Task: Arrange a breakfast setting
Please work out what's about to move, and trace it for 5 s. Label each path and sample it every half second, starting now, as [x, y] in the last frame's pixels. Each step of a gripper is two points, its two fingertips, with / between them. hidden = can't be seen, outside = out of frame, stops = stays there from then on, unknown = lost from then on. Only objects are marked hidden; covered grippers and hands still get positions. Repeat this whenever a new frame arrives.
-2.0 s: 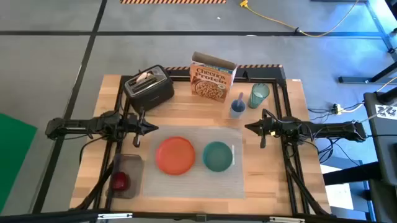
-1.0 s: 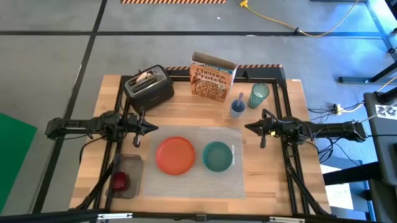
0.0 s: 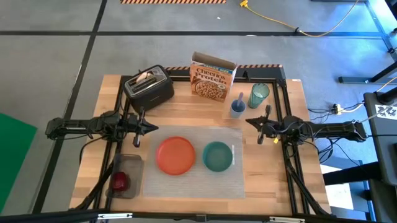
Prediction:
orange Cheerios cereal box: [212, 77] [212, 77] [212, 77] [212, 77] [212, 77] [212, 77] [212, 77] [212, 77] [212, 77] [211, 68] [210, 61]
robot's left gripper: [159, 128]/[159, 128] [151, 119]/[151, 119] [158, 110]/[159, 111] [168, 86]/[171, 92] [187, 64]/[191, 70] [189, 63]/[193, 70] [186, 51]/[190, 63] [191, 61]/[193, 72] [197, 68]/[196, 79] [199, 66]/[200, 78] [189, 57]/[189, 68]
robot's right gripper: [246, 120]/[246, 120] [263, 109]/[263, 109] [270, 102]/[270, 102] [255, 100]/[255, 99] [242, 89]/[249, 83] [241, 82]/[246, 76] [235, 78]/[241, 71] [231, 77]/[237, 70] [221, 80]/[225, 74] [221, 76]/[221, 75] [226, 61]/[226, 61]

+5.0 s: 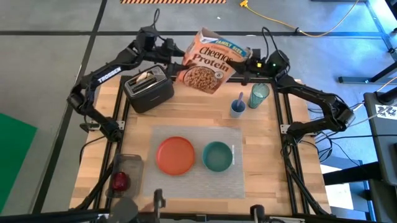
orange Cheerios cereal box: [210, 61] [209, 65] [204, 70] [194, 82] [190, 99] [186, 117] [187, 125] [190, 125] [192, 124] [193, 123] [196, 123]
robot's left gripper: [189, 57]/[189, 68] [197, 72]/[196, 81] [192, 77]/[192, 82] [181, 86]/[181, 92] [170, 115]/[168, 121] [175, 112]/[172, 116] [184, 115]/[181, 117] [188, 115]/[184, 117] [190, 113]/[187, 115] [191, 114]/[187, 115] [195, 113]/[191, 113]
robot's right gripper: [226, 61]/[226, 61] [225, 62]/[225, 62] [225, 68]/[224, 65] [251, 60]/[251, 48] [255, 78]/[259, 72] [251, 104]/[256, 100] stops

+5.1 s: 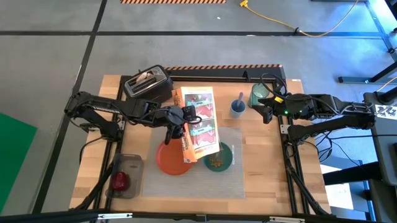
orange Cheerios cereal box: [197, 123] [197, 122] [197, 122] [198, 121] [197, 123] [196, 124] [195, 125] [194, 126] [193, 135] [202, 134] [211, 111]
robot's left gripper: [195, 113]/[191, 113] [197, 112]/[193, 113] [197, 112]/[193, 113] [195, 111]/[192, 112] [195, 113]/[191, 114] [194, 113]/[190, 114] [194, 114]/[190, 115] [191, 115]/[187, 117] [188, 123]/[184, 126] [188, 124]/[185, 128] [193, 106]/[191, 112]
robot's right gripper: [252, 106]/[258, 101] [252, 107]/[258, 101] [252, 107]/[258, 102] [252, 107]/[258, 102] [252, 107]/[258, 102] [252, 107]/[258, 102] [252, 107]/[258, 102] [252, 107]/[258, 102] [252, 107]/[258, 102] [249, 105]/[254, 99] [258, 91]/[258, 83]

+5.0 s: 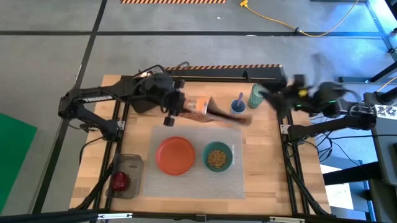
orange Cheerios cereal box: [211, 111] [213, 98] [215, 84] [209, 76] [205, 64] [203, 72] [203, 79] [208, 76] stops
robot's left gripper: [193, 106]/[191, 112] [204, 88]/[204, 93] [204, 88]/[204, 93] [198, 81]/[197, 86] [192, 67]/[193, 73] [187, 56]/[188, 68] [184, 53]/[186, 66] [184, 54]/[187, 66] [179, 48]/[183, 62] [172, 45]/[177, 57] [166, 51]/[174, 61]
robot's right gripper: [258, 91]/[258, 83] [274, 92]/[274, 80] [241, 85]/[246, 71] [220, 74]/[220, 67] [218, 60]/[218, 60] [214, 68]/[214, 68] [214, 73]/[214, 73] [218, 75]/[218, 74] [219, 78]/[220, 72] [223, 73]/[224, 65] [235, 59]/[239, 51]

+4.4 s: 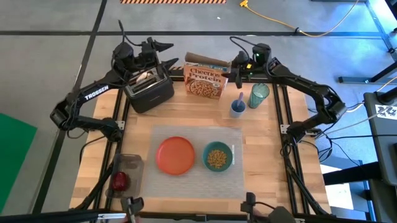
pale bagel half: [143, 79] [143, 79] [143, 79] [143, 79] [143, 79] [143, 78] [144, 76] [148, 78] [161, 114] [169, 144] [163, 152]
robot's left gripper: [174, 45]/[178, 58] [166, 48]/[173, 58] [151, 66]/[161, 72] [141, 73]/[148, 78] [140, 73]/[145, 77] [140, 74]/[143, 76] [141, 73]/[142, 74] [140, 65]/[141, 66] [158, 104]/[159, 105] [168, 136]/[168, 138] [164, 145]/[164, 146]
robot's right gripper: [222, 74]/[223, 66] [231, 62]/[235, 54] [242, 60]/[246, 54] [239, 63]/[241, 58] [239, 65]/[241, 60] [239, 65]/[241, 60] [239, 66]/[240, 61] [239, 66]/[240, 61] [242, 68]/[243, 63] [242, 77]/[244, 71] [241, 79]/[242, 73]

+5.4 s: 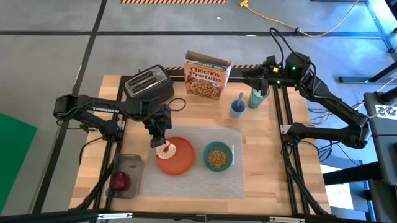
red apple: [120, 181] [120, 181] [120, 181] [120, 181] [120, 182] [120, 186] [124, 186] [127, 185] [128, 185] hidden hidden
robot's left gripper: [166, 140]/[166, 143] [163, 132]/[164, 138] [137, 152]/[143, 158] [117, 167]/[130, 171] [115, 174]/[130, 178] [114, 178]/[127, 184] [116, 177]/[128, 185] [120, 170]/[126, 184] [124, 167]/[134, 177] [125, 179]/[134, 190] [123, 181]/[131, 190]
robot's right gripper: [241, 79]/[242, 73] [241, 82]/[243, 76] [246, 90]/[248, 83] [247, 91]/[249, 83] [246, 84]/[250, 77] [246, 82]/[250, 76] [247, 80]/[251, 74] [244, 82]/[248, 77] [238, 89]/[243, 83] [234, 92]/[239, 87] [233, 91]/[238, 86]

